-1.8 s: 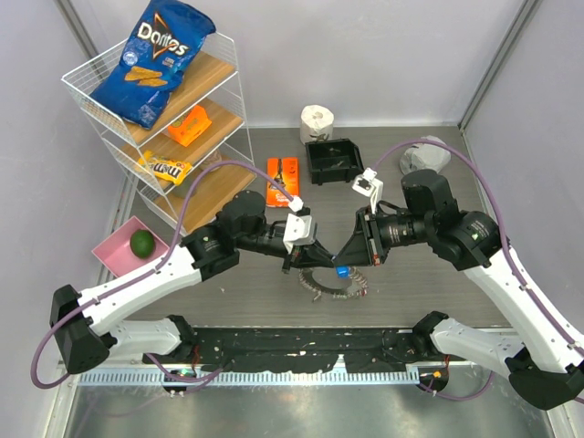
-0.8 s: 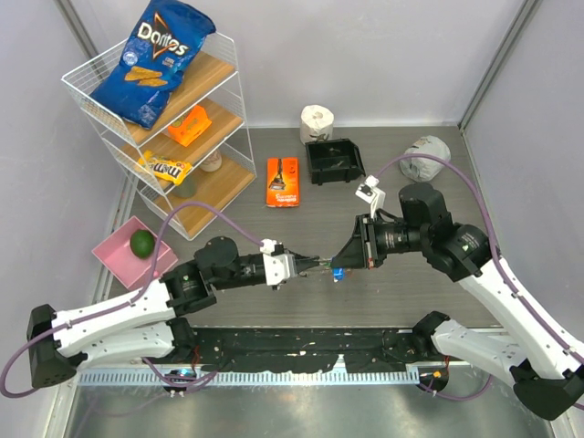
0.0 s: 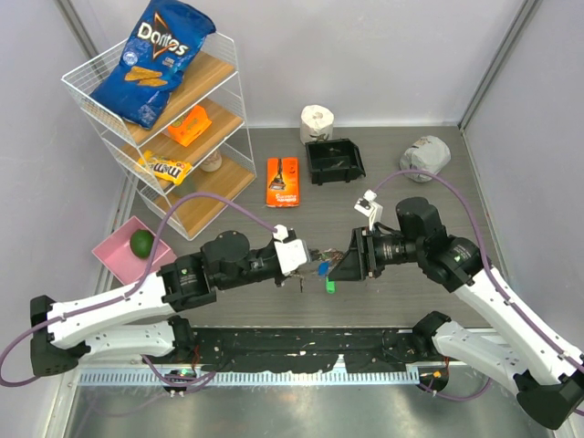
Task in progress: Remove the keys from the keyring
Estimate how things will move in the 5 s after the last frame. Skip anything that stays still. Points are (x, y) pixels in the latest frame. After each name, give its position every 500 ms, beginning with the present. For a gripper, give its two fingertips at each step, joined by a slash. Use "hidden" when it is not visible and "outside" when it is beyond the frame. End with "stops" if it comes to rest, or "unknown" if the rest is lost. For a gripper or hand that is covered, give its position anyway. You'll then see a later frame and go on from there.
large metal keyring with tagged keys: (321, 260) (318, 273) (319, 280) (319, 281) (321, 281) (317, 279) (323, 259) (328, 252) (331, 249) (334, 248) (335, 245)
key with blue tag: (323, 268) (327, 278) (329, 284) (334, 285) (330, 281) (326, 273) (328, 255) hidden hidden hidden hidden
robot's left gripper: (318, 254)/(318, 254) (320, 266)/(320, 266) (324, 269)/(324, 269) (326, 268)/(326, 268) (326, 267)/(326, 267) (309, 237)/(319, 265) (294, 235)/(305, 263) (309, 242)/(316, 268) (331, 236)/(337, 260) (334, 238)/(334, 238) (324, 238)/(324, 238)
robot's right gripper: (331, 276)/(337, 273) (339, 261)/(345, 253) (333, 259)/(336, 254) (328, 269)/(331, 265) (327, 268)/(328, 268) (325, 260)/(326, 260) (332, 237)/(332, 238) (342, 232)/(342, 232) stops

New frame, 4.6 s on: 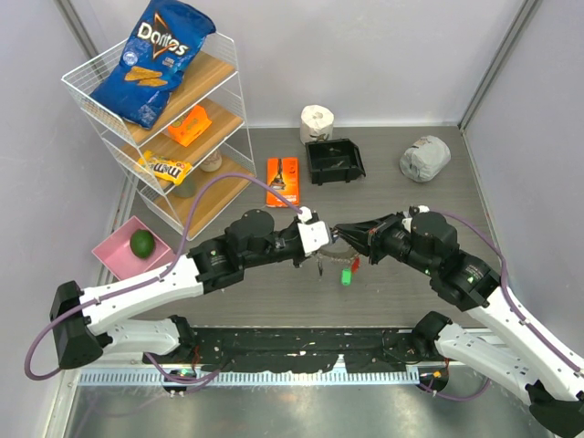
large metal keyring with tagged keys: (334, 249) (335, 244) (328, 247) (327, 247) (325, 249) (320, 253) (323, 254) (322, 255) (321, 246) (320, 258) (320, 272)
key with blue tag: hidden hidden hidden (321, 244) (319, 245) (317, 245) (317, 249) (317, 249) (317, 241) (318, 250) (319, 259)
robot's left gripper: (333, 238)/(333, 238) (323, 238)/(323, 238) (313, 233)/(319, 253) (307, 233)/(311, 252) (314, 223)/(321, 254) (317, 214)/(321, 251) (319, 230)/(317, 261) (320, 229)/(318, 258) (320, 244)/(319, 245) (316, 250)/(315, 252) (317, 263)/(317, 265)
robot's right gripper: (337, 228)/(337, 229) (338, 232)/(338, 233) (332, 234)/(332, 235) (330, 233)/(330, 234) (328, 234)/(328, 234) (325, 235)/(325, 235) (324, 235)/(324, 236) (324, 236)/(324, 237) (323, 237)/(323, 238) (330, 228)/(333, 241) (333, 245)/(339, 233)

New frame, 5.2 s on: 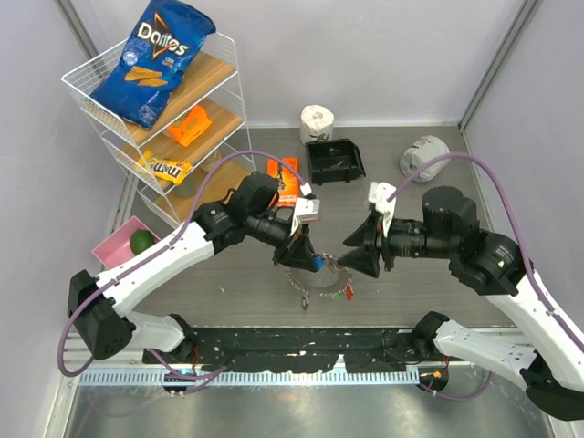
large metal keyring with tagged keys: (319, 276) (317, 285) (315, 288) (314, 286) (314, 286) (316, 282) (315, 274) (307, 259) (284, 251) (269, 254) (267, 254)
key with blue tag: (319, 262) (317, 268) (316, 271) (316, 269) (314, 268) (314, 264) (313, 257) (307, 244) (290, 236) (279, 236) (277, 238)
robot's left gripper: (318, 265)/(317, 267) (319, 273)/(319, 274) (315, 276)/(315, 278) (314, 273)/(314, 274) (314, 271)/(314, 273) (313, 268)/(312, 270) (314, 260)/(313, 262) (308, 244)/(308, 246) (286, 242)/(287, 243) (274, 242)/(275, 243) (273, 243)/(274, 245)
robot's right gripper: (339, 260)/(345, 241) (338, 270)/(336, 250) (321, 261)/(319, 248) (323, 260)/(323, 258) (322, 259)/(322, 258) (323, 253)/(322, 252) (322, 239)/(321, 238) (327, 209)/(328, 191) (312, 226)/(311, 209) (296, 236)/(292, 224) (287, 232)/(284, 224)

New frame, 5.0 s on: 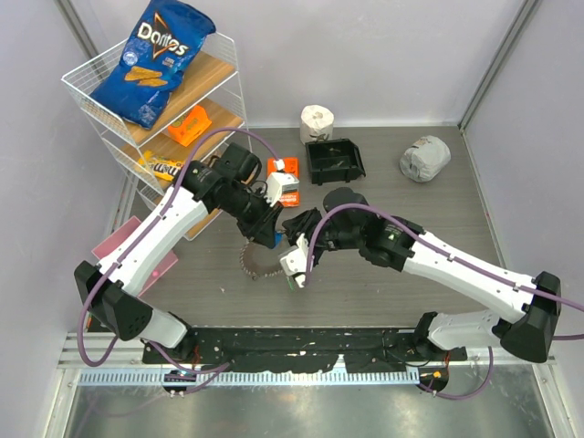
large metal keyring with tagged keys: (267, 254) (266, 253) (265, 253) (265, 253) (278, 262) (294, 263) (299, 264) (301, 266) (295, 257) (298, 254) (300, 248)
key with blue tag: (277, 238) (276, 237) (275, 238) (276, 238) (284, 248) (294, 249) (299, 258) (301, 268) (293, 255) (289, 238) (290, 230)
robot's left gripper: (273, 243)/(274, 245) (270, 243)/(271, 244) (269, 243)/(270, 245) (270, 244)/(271, 245) (281, 251)/(281, 253) (294, 250)/(293, 252) (296, 250)/(295, 252) (290, 246)/(279, 270) (280, 227)/(280, 259) (283, 220)/(290, 248) (292, 219)/(296, 235)
robot's right gripper: (287, 232)/(284, 225) (286, 231)/(285, 230) (285, 234)/(282, 228) (284, 232)/(283, 231) (295, 241)/(295, 240) (305, 246)/(304, 246) (305, 250)/(304, 249) (305, 254)/(305, 254) (301, 244)/(301, 243) (300, 231)/(300, 230) (300, 221)/(301, 221)

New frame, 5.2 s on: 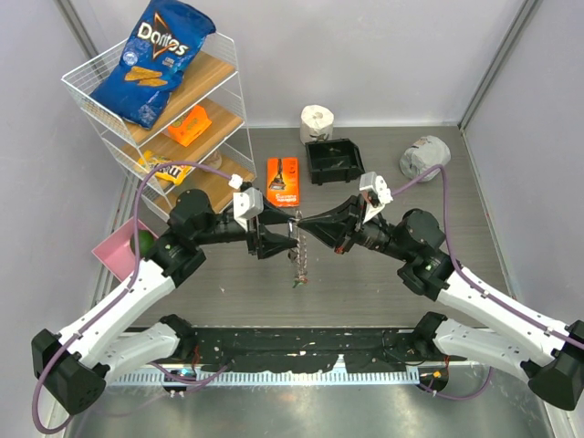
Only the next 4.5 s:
large metal keyring with tagged keys: (300, 246) (301, 248) (315, 234) (329, 220) (358, 225) (365, 223) (372, 221) (362, 213) (352, 218) (352, 227)
key with blue tag: (291, 227) (288, 227) (285, 220) (282, 212) hidden hidden hidden (335, 151) stops
robot's left gripper: (296, 221)/(299, 242) (299, 233)/(299, 237) (308, 245)/(308, 251) (285, 218)/(288, 222) (278, 222)/(282, 223) (310, 155)/(315, 156) (313, 148)/(336, 151) (284, 148)/(311, 157) (242, 207)/(269, 221) (205, 226)/(236, 231)
robot's right gripper: (300, 221)/(300, 221) (299, 222)/(299, 221) (304, 215)/(304, 215) (334, 211)/(334, 211) (367, 211)/(368, 211) (380, 208)/(380, 208) (381, 197)/(381, 197) (371, 196)/(371, 196) (343, 195)/(374, 190) (378, 203)/(411, 201)

